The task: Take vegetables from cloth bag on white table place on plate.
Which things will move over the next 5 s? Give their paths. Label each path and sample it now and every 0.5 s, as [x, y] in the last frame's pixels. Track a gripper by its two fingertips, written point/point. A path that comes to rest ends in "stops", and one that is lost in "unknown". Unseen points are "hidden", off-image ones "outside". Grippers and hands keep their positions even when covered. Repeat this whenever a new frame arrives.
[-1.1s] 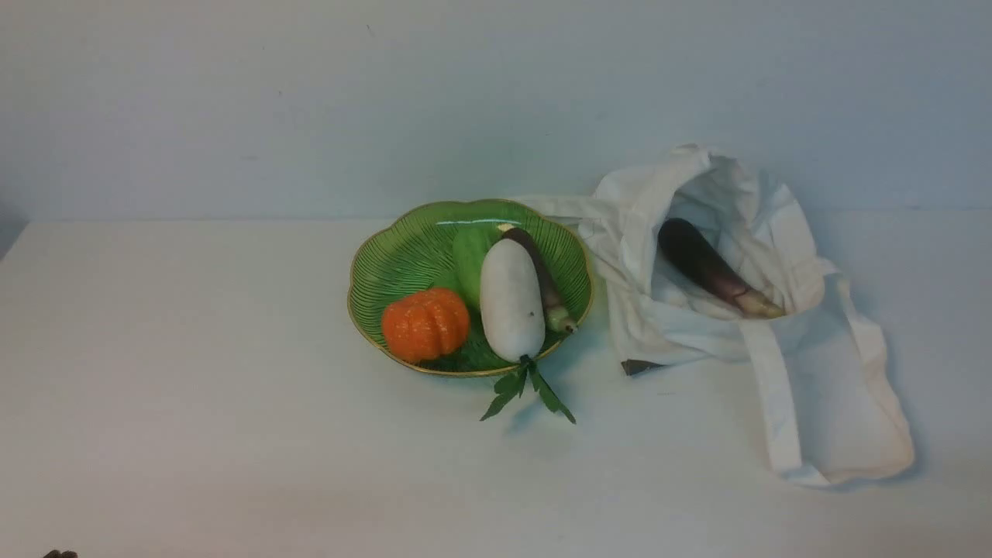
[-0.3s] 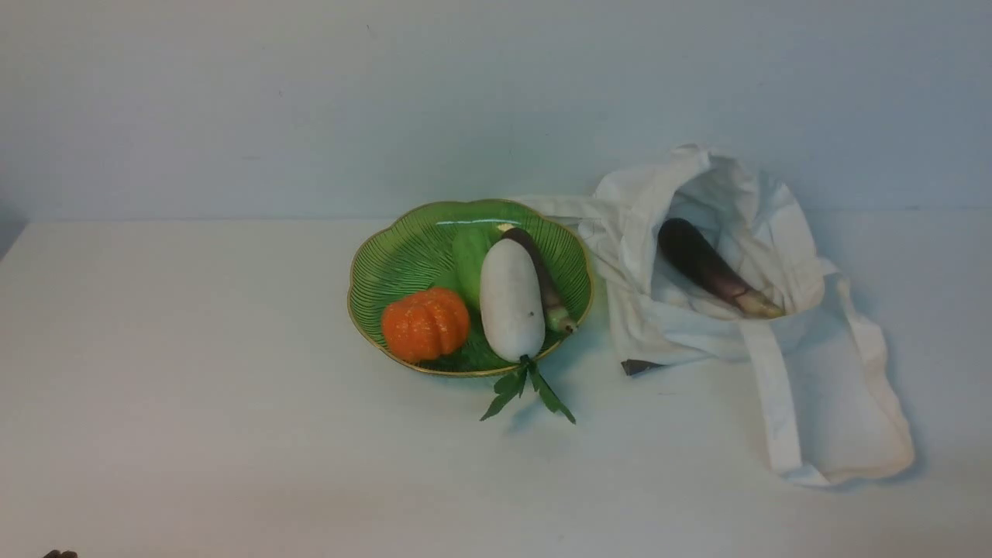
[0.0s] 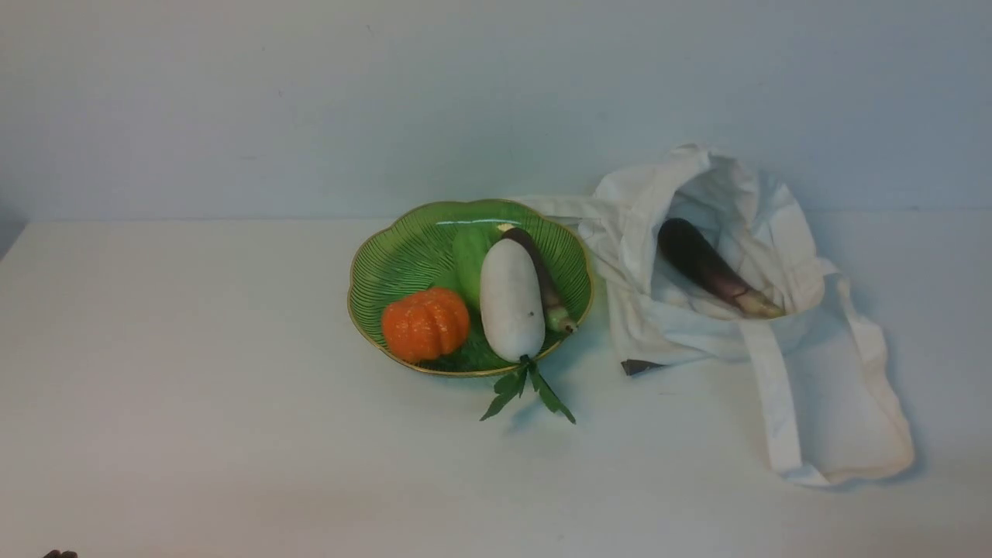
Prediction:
dark purple eggplant with pale stem: [713, 268] [713, 268] [713, 268] [713, 268] [713, 268] [713, 268] [713, 263] [717, 251] [719, 271] [568, 257] [479, 256]
robot's right gripper: outside outside outside outside [789, 272]/[811, 272] [706, 258]/[757, 252] [702, 290]/[749, 281] [706, 254]/[732, 249] [740, 299]/[767, 298] [557, 269]/[585, 261] [470, 272]/[500, 269]

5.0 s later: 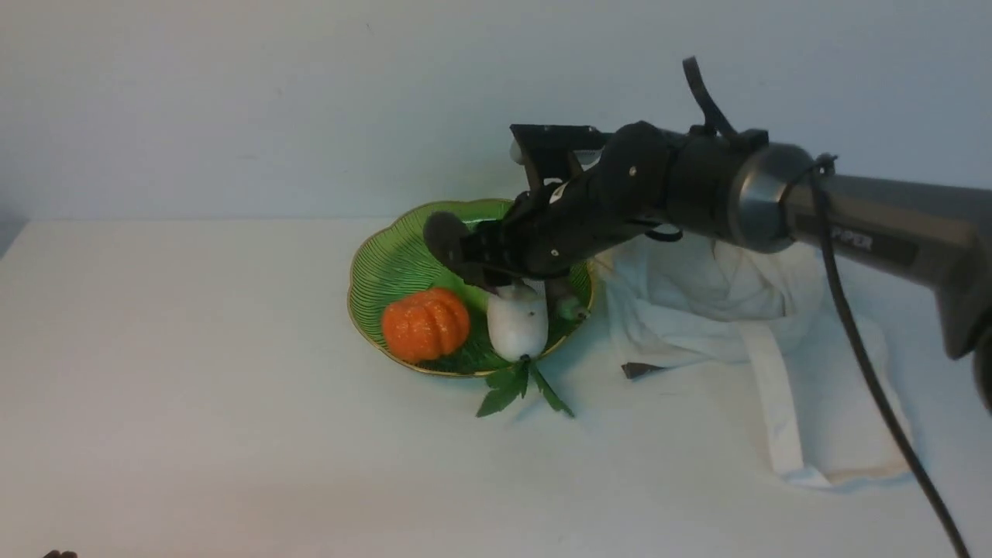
dark purple eggplant with pale stem: [473, 256] [439, 266] stops
robot's right gripper: [469, 273]/[500, 269] [457, 212]/[516, 192] outside outside outside outside outside outside outside outside outside

